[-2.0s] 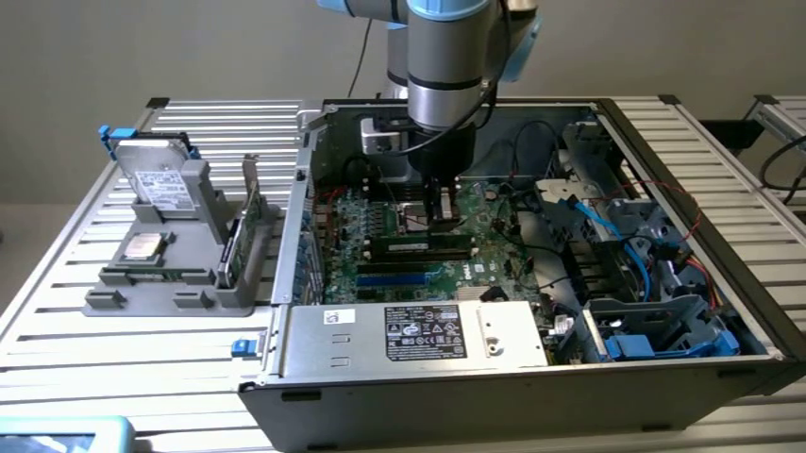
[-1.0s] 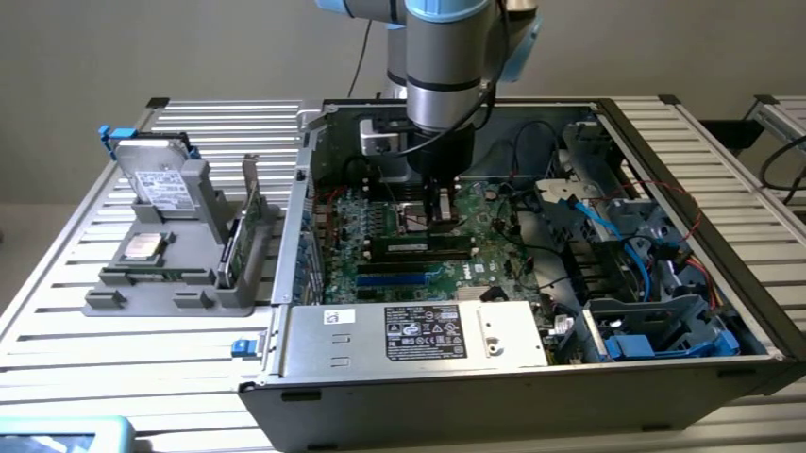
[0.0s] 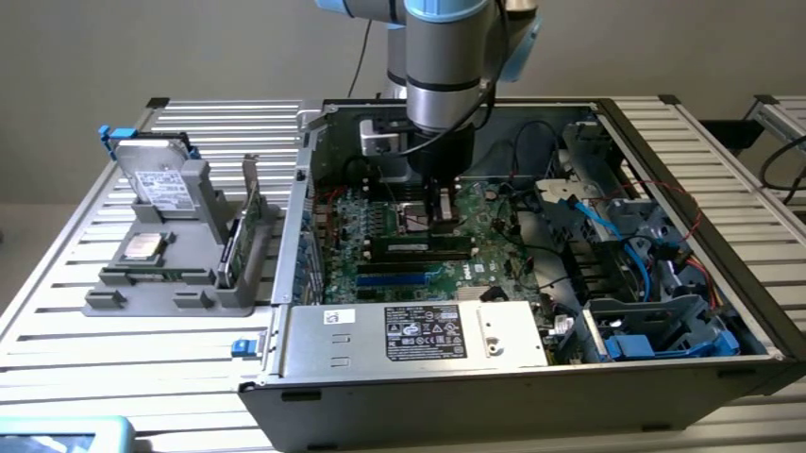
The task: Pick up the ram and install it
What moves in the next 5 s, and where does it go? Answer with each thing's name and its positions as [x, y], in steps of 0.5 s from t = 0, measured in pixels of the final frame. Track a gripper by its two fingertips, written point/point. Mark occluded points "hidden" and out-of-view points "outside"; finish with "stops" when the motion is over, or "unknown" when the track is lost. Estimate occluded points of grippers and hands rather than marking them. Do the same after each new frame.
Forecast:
gripper: [435, 242]/[435, 244] [434, 236]/[436, 245] [439, 227]/[441, 236] [445, 227]/[448, 236] [445, 227]/[448, 236] [445, 227]/[447, 236] [446, 231]/[446, 232] stops

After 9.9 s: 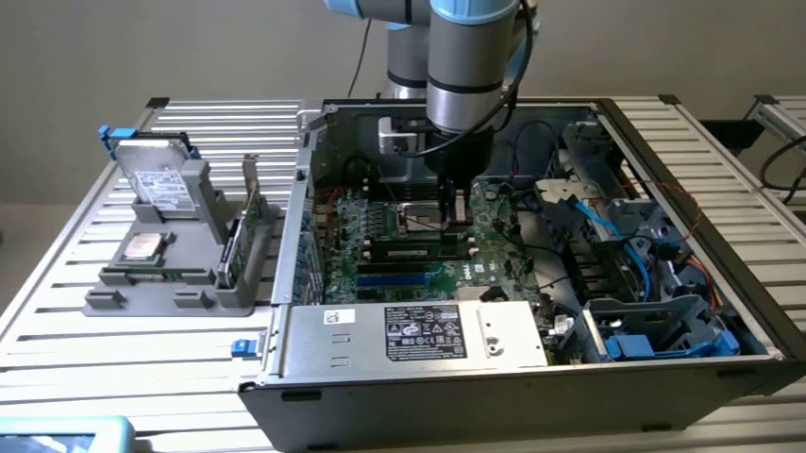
gripper: [447, 243]/[447, 243] [446, 240]/[446, 240] [434, 236]/[434, 236] [417, 236]/[417, 236] [405, 237]/[405, 238] stops

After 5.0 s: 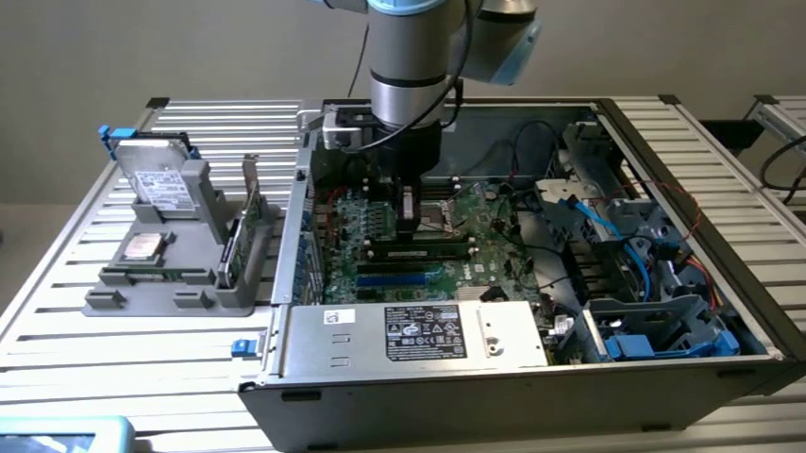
gripper: [405, 240]/[405, 240] [414, 237]/[414, 237] [424, 235]/[424, 235] stops

